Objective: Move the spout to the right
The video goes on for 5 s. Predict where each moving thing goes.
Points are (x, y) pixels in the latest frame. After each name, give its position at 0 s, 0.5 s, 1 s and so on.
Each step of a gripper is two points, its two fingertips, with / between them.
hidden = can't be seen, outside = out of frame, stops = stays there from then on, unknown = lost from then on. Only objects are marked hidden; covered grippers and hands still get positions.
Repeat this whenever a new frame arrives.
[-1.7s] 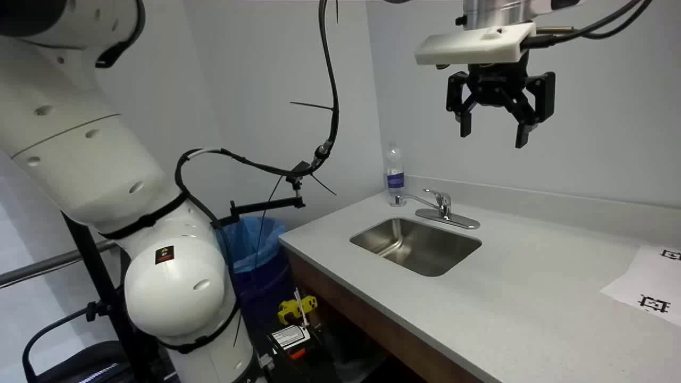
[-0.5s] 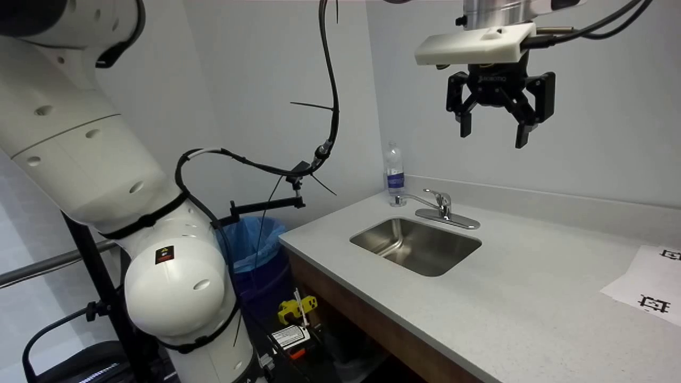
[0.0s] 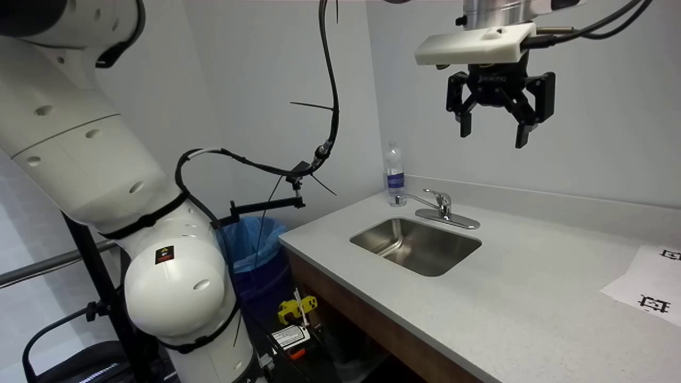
gripper: (521, 146)/(470, 137) (517, 149)/(467, 140) (487, 159)/(445, 149) (439, 166)/(404, 156) (402, 170)/(371, 160) (382, 168)/(351, 157) (382, 168)/(351, 158) (395, 169)/(364, 161) (393, 175)/(363, 172) (388, 177)/(360, 176) (388, 170)/(361, 170)

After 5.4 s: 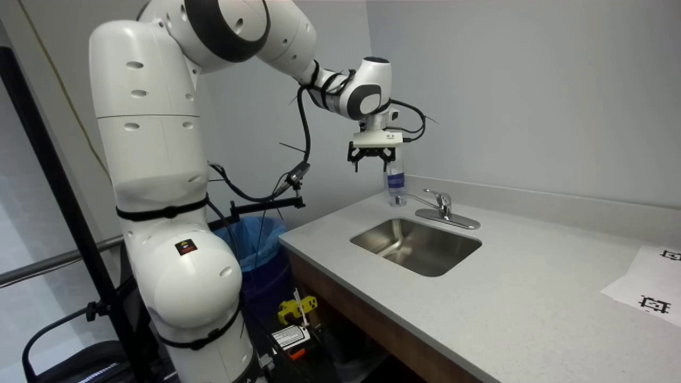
gripper: (383, 170)/(358, 171) (384, 171)/(359, 171) (384, 171)/(359, 171) (383, 175)/(358, 175) (380, 177)/(364, 178) (374, 182)/(371, 182) (382, 186)/(382, 186) (392, 191)/(392, 191) (396, 192)/(396, 192) (391, 197)/(391, 197) (394, 203)/(394, 203)

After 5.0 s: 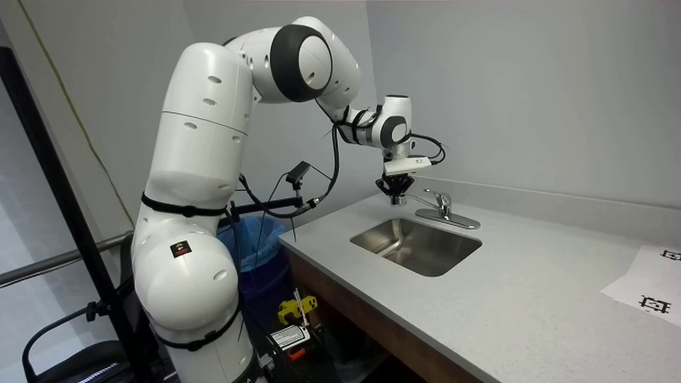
chrome faucet spout: (417, 200) (418, 200) (424, 201) (430, 202) (437, 203) (447, 204) (456, 204) stops
gripper: (394, 203)/(394, 203) (399, 200)/(399, 200) (408, 203)/(408, 203) (420, 206)/(420, 206) (428, 207)/(427, 207) (441, 208)/(441, 208) (460, 211)/(460, 211) (495, 219)/(495, 219) (519, 217)/(519, 217) (495, 192)/(495, 192) (473, 168)/(472, 168)

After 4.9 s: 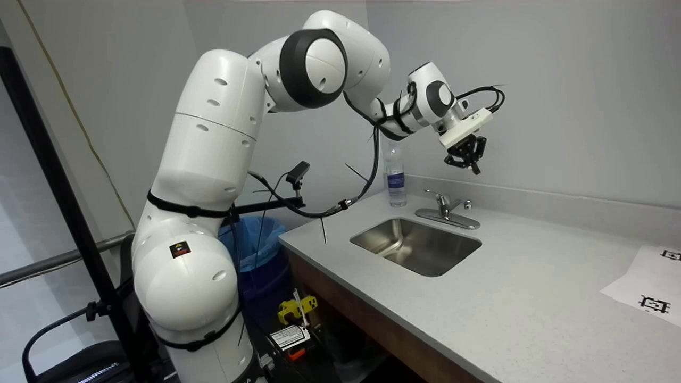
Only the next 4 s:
gripper: (478, 173)/(478, 173) (455, 159)/(455, 160) (432, 160)/(431, 160) (421, 155)/(406, 163) (422, 144)/(396, 158) stops

